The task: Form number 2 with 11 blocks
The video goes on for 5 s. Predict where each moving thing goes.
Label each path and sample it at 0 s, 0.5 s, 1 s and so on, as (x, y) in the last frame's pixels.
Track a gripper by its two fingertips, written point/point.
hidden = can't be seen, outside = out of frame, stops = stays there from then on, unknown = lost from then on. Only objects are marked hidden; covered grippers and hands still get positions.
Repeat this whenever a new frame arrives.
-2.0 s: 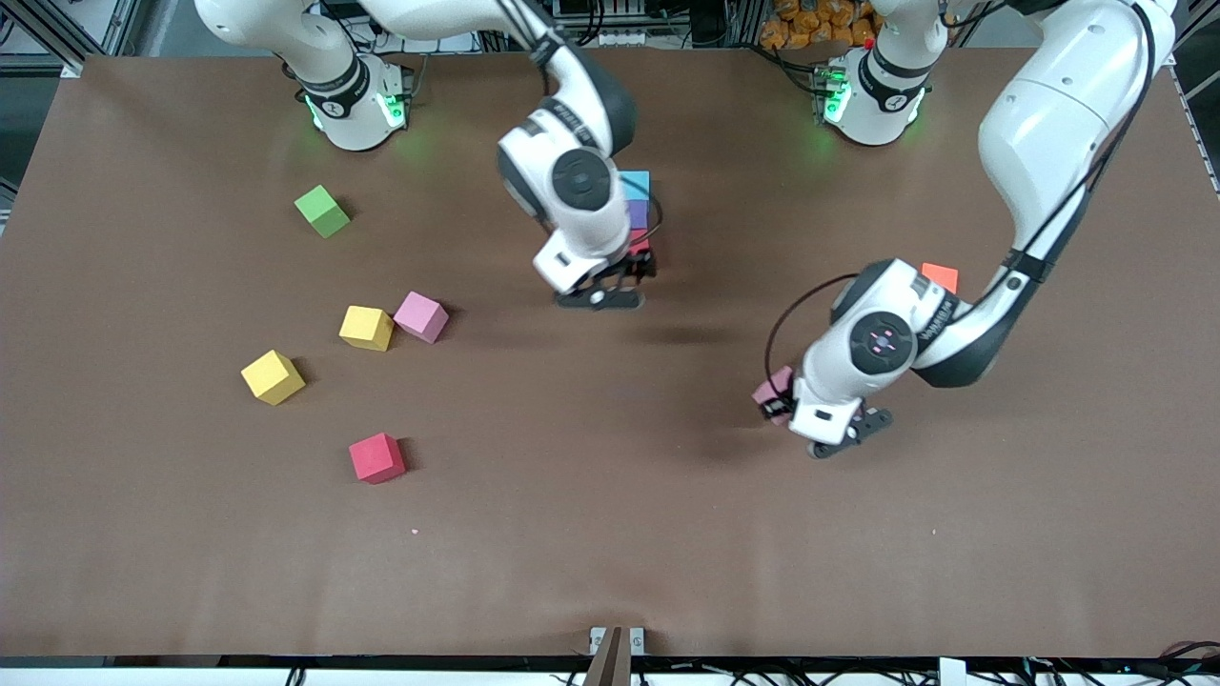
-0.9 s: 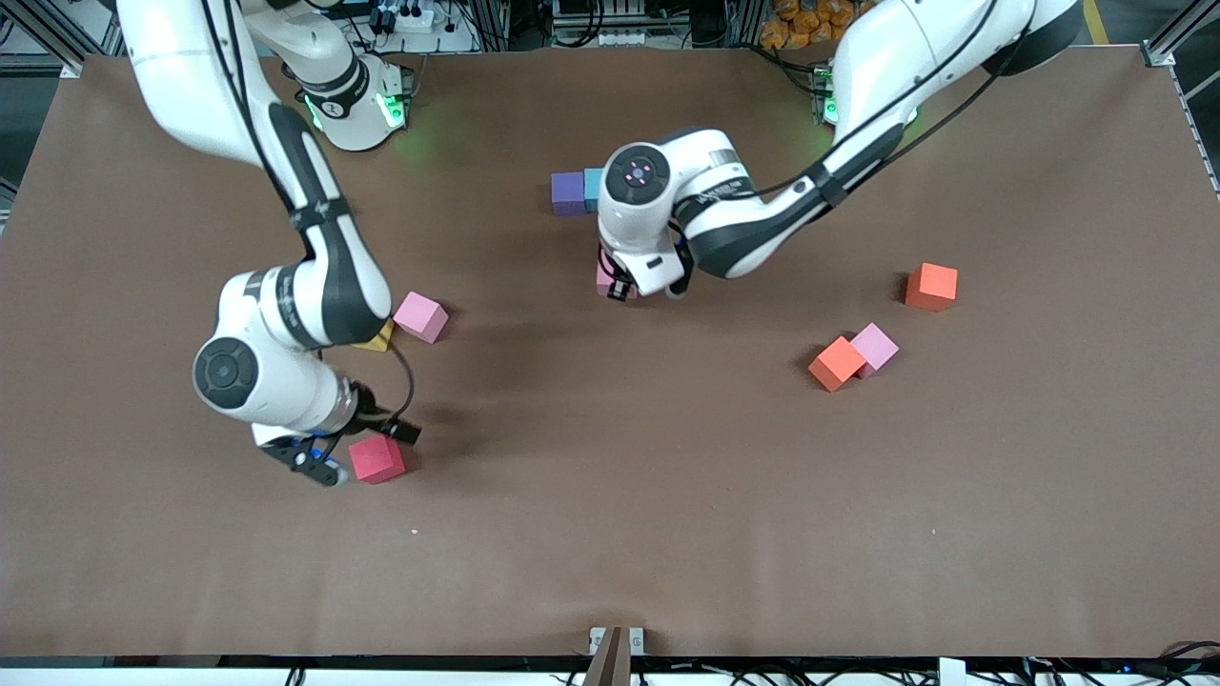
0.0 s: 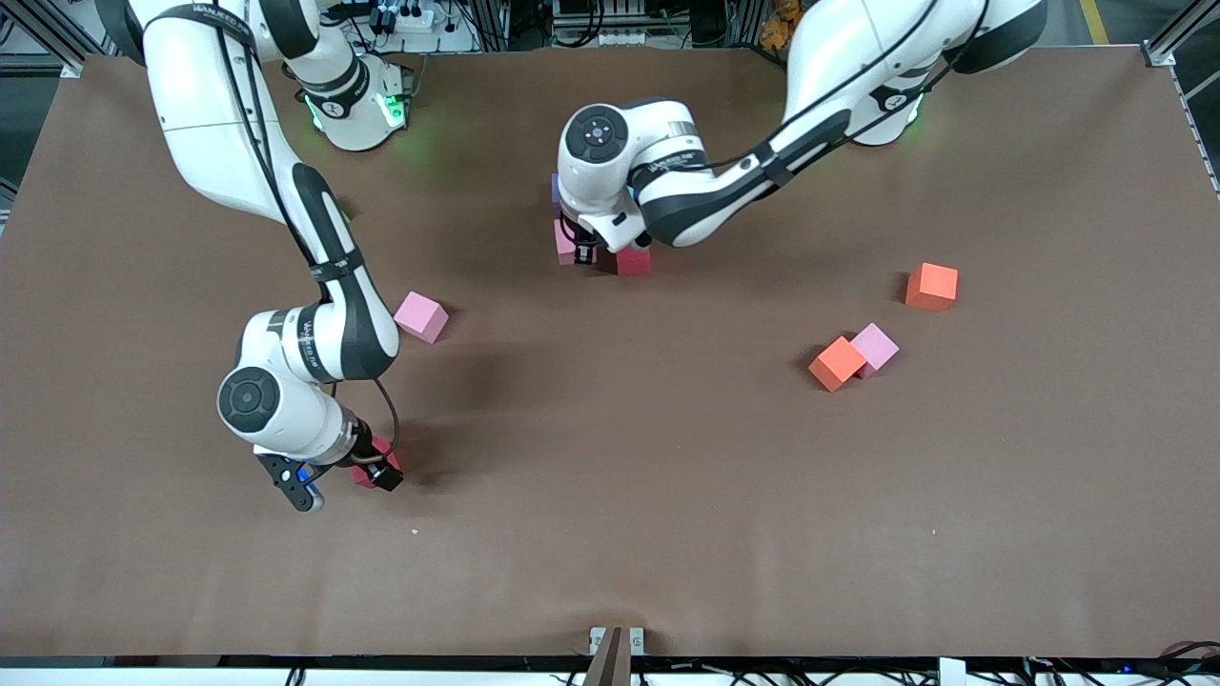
pink block: (572, 242) (578, 241) (587, 248) (591, 253) stops
red block: (374, 461) (374, 461) (374, 461) (374, 461) (374, 458) (377, 456) (383, 449) (388, 440) (408, 423) (415, 404) (427, 386)
robot's left gripper: (582, 256)/(584, 228) (585, 254)/(588, 227) (594, 260)/(597, 234) (598, 268)/(601, 242) (599, 268)/(603, 242) (600, 266)/(603, 240) (602, 268)/(606, 242) (603, 268)/(606, 242) (604, 267)/(607, 241) (604, 266)/(608, 239) (604, 267)/(611, 224)
robot's right gripper: (364, 439)/(395, 476) (362, 439)/(388, 482) (331, 443)/(355, 488) (345, 447)/(368, 490) (354, 440)/(378, 482) (363, 448)/(378, 475) (376, 441)/(391, 466) (376, 433)/(391, 458) (400, 416)/(414, 442) (406, 395)/(419, 422) (418, 368)/(428, 396)

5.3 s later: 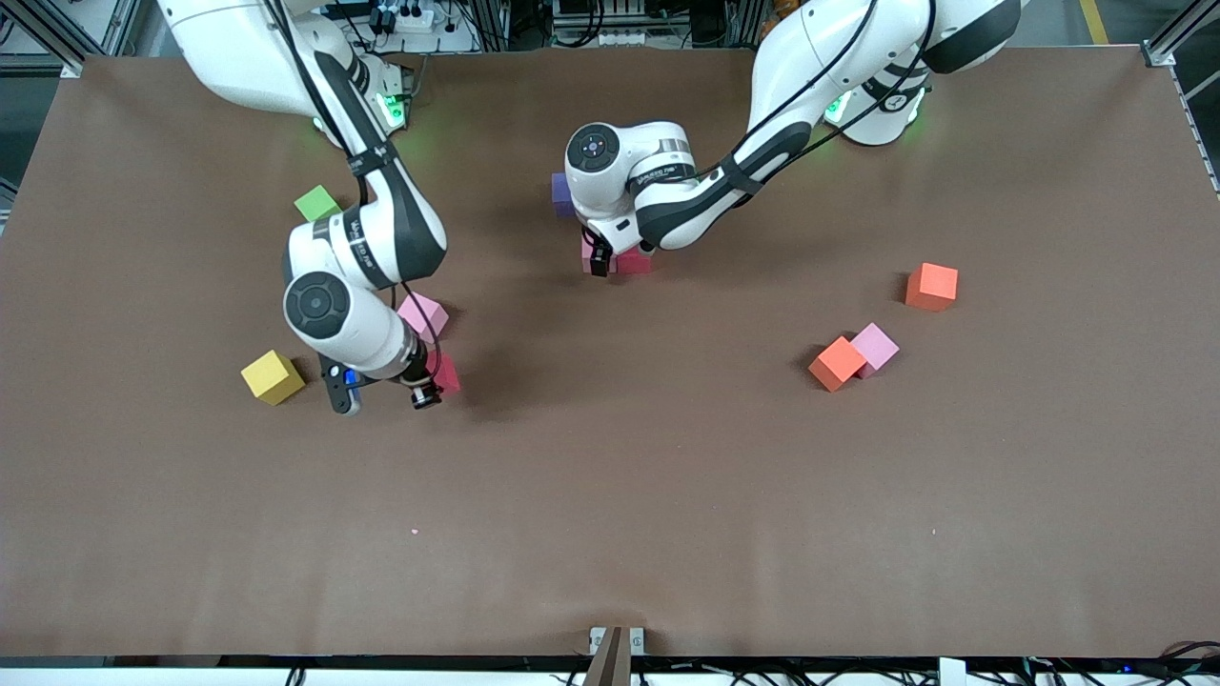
red block: (437, 373) (451, 354) (469, 335) (491, 314) (515, 293) (533, 280) (547, 267) (555, 258) (559, 253) stops
robot's left gripper: (603, 268)/(610, 225) (592, 277)/(599, 233) (584, 274)/(591, 230) (605, 277)/(613, 230) (676, 316)/(692, 266) (754, 359)/(782, 311) (827, 373)/(867, 335) (846, 374)/(897, 353) (846, 366)/(903, 371) (835, 364)/(888, 385) (819, 358)/(867, 384)
robot's right gripper: (428, 362)/(437, 390) (444, 342)/(454, 370) (462, 325)/(471, 352) (488, 299)/(492, 326) (517, 278)/(517, 305) (533, 266)/(533, 293) (544, 257)/(543, 283) (554, 243)/(554, 269) stops

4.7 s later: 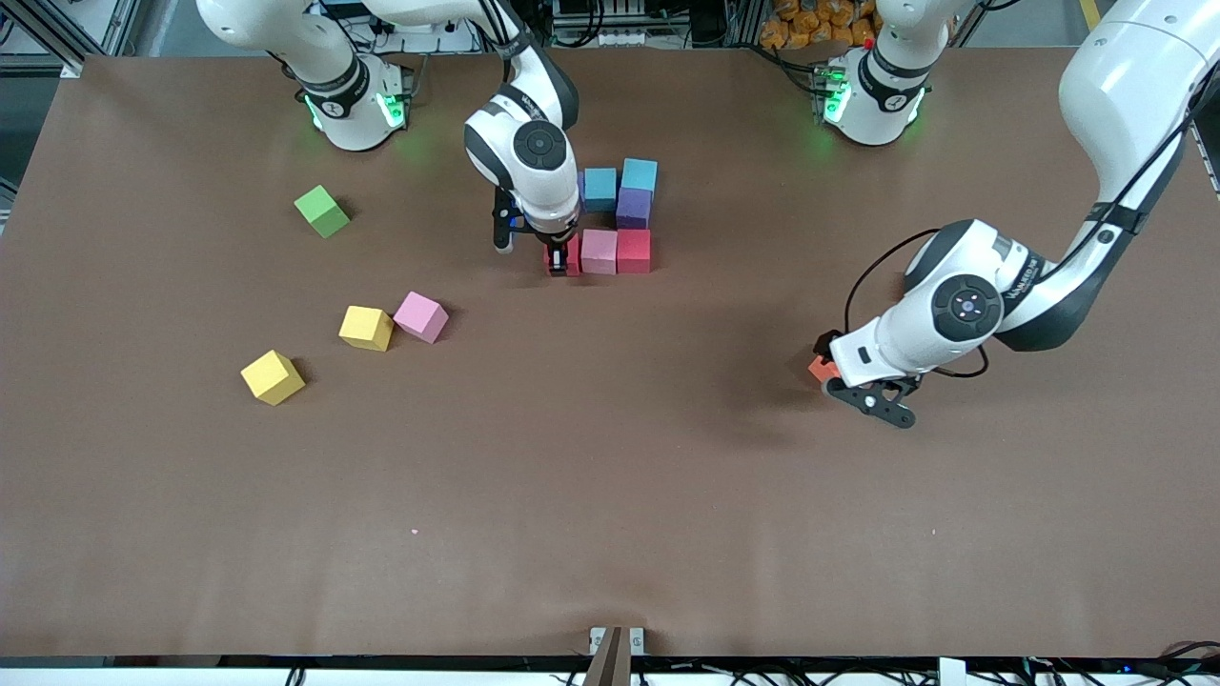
orange block: (835, 364) (835, 364) (835, 364) (833, 367) (825, 366) (783, 369) (722, 360) (663, 342) (606, 323) (573, 304) (568, 293)
robot's left gripper: (827, 362)/(878, 384) (817, 357)/(864, 384) (815, 357)/(861, 385) (821, 354)/(864, 382) (815, 355)/(848, 377) (769, 377)/(796, 392) (697, 368)/(728, 371) (600, 342)/(629, 335) (571, 328)/(598, 318) (554, 306)/(582, 298) (551, 295)/(579, 291)
robot's right gripper: (560, 244)/(560, 269) (563, 241)/(563, 266) (564, 239)/(564, 264) (564, 229)/(564, 271) (564, 223)/(563, 265) (563, 217)/(563, 260) (528, 221)/(532, 267) (434, 264)/(447, 312) (368, 292)/(389, 337) (337, 313)/(355, 358) (340, 316)/(352, 362)

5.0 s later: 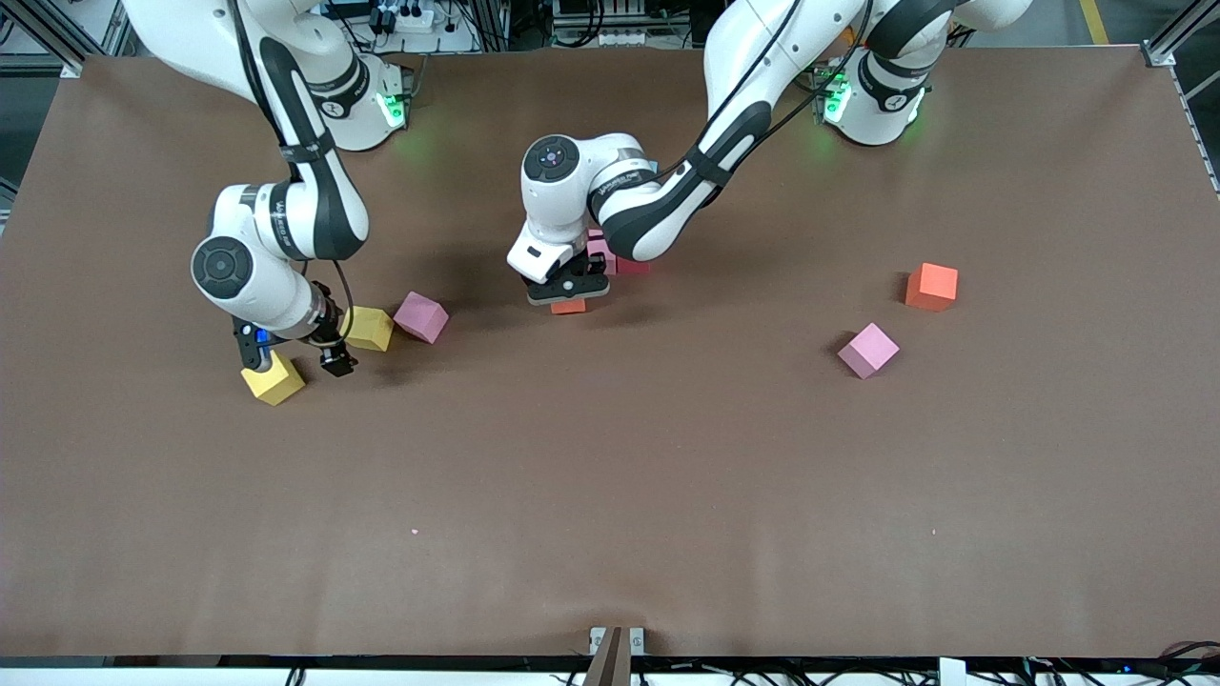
yellow block: (366, 328) (366, 328) (366, 328) (366, 328) (366, 328) (366, 328) (366, 328) (363, 328) (371, 328) (394, 330) (417, 331)
robot's left gripper: (550, 295)/(578, 291) (552, 294)/(580, 291) (550, 290)/(578, 287) (550, 287)/(577, 284) (548, 287)/(580, 283) (542, 286)/(589, 281) (540, 291)/(590, 283) (634, 335)/(690, 312) (811, 371)/(869, 346) (857, 359)/(910, 340) (884, 359)/(929, 334)
robot's right gripper: (339, 316)/(351, 362) (356, 310)/(367, 356) (353, 308)/(376, 349) (332, 303)/(369, 333) (320, 308)/(365, 322) (331, 314)/(378, 322) (334, 321)/(381, 326) (333, 322)/(380, 327) (348, 324)/(377, 329) (357, 319)/(386, 322) (399, 327)/(430, 325)

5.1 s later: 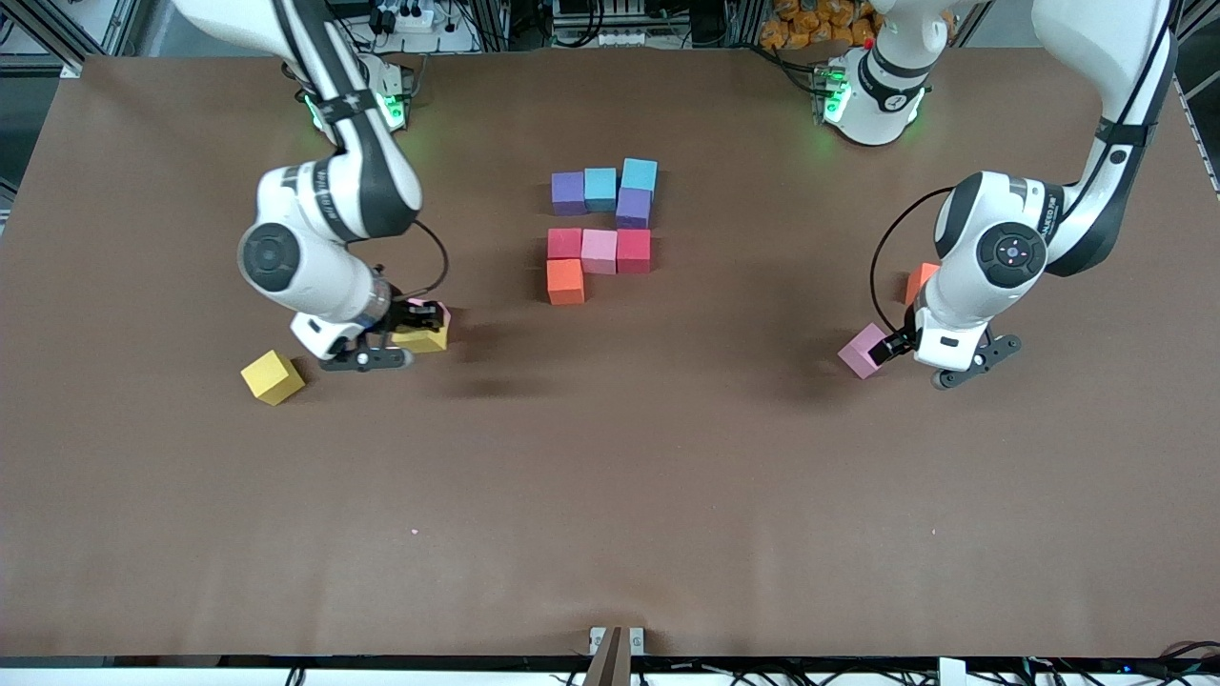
yellow block: (419, 332) (486, 339) (532, 333) (554, 330) (564, 324) (570, 318) stops
pink block: (869, 349) (869, 349) (869, 349) (869, 349) (869, 349) (865, 349) (863, 349) (824, 345) (785, 342) (736, 334) (678, 321)
robot's left gripper: (883, 359)/(928, 334) (865, 369)/(902, 338) (856, 373)/(890, 342) (853, 373)/(888, 342) (857, 375)/(891, 344) (864, 371)/(900, 339) (855, 371)/(890, 340) (851, 375)/(880, 350) (809, 375)/(827, 354) (742, 355)/(755, 331) (673, 339)/(681, 313)
robot's right gripper: (404, 328)/(436, 326) (471, 335)/(503, 330) (514, 332)/(545, 326) (539, 330)/(570, 327) (551, 319)/(581, 316) (554, 316)/(583, 313) (555, 314)/(584, 312) (556, 313)/(585, 310) (556, 313)/(585, 310) (546, 310)/(589, 305) (542, 305)/(591, 300)

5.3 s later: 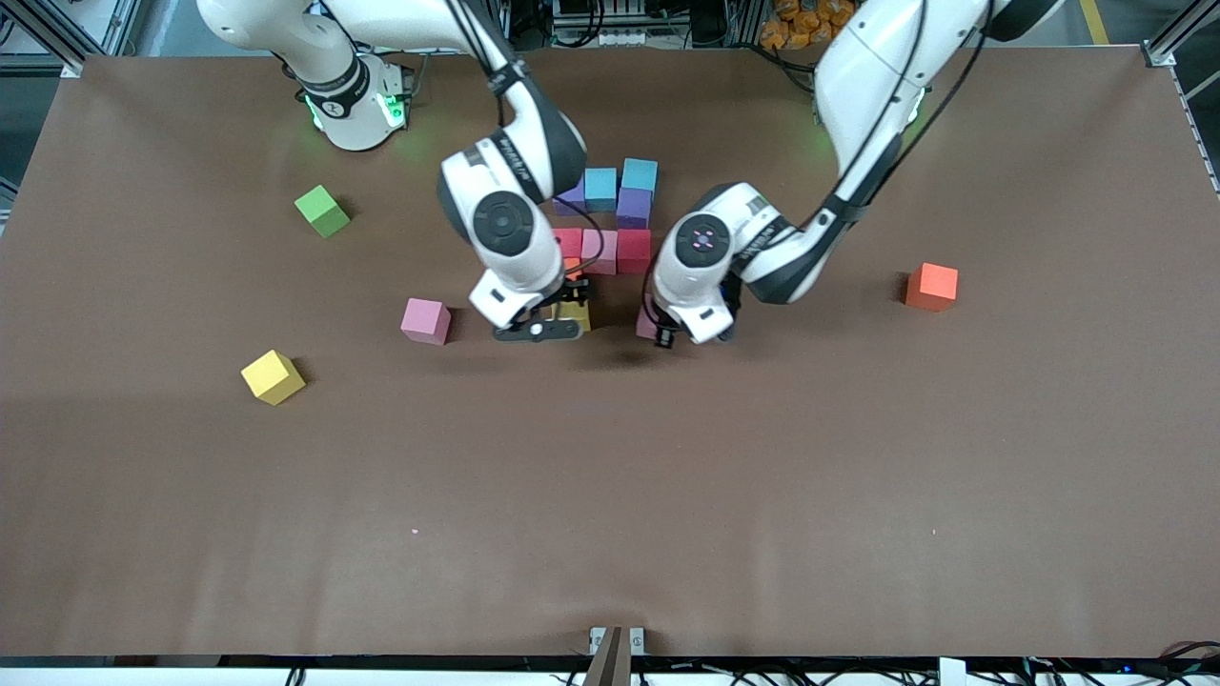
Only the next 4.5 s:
pink block: (656, 318) (623, 307) (625, 310) (620, 307) (614, 305) (608, 306) stops
robot's left gripper: (661, 339)/(666, 312) (627, 327)/(629, 300) (633, 329)/(632, 302) (630, 325)/(625, 299) (620, 321)/(616, 295) (615, 323)/(611, 296) (609, 322)/(606, 296) (605, 319)/(602, 292) (606, 324)/(603, 290) (604, 333)/(601, 288)
robot's right gripper: (529, 303)/(581, 301) (451, 322)/(503, 326) (407, 324)/(457, 332) (398, 318)/(447, 324) (400, 313)/(448, 319) (402, 313)/(443, 318) (410, 316)/(438, 319) (416, 316)/(444, 318) stops

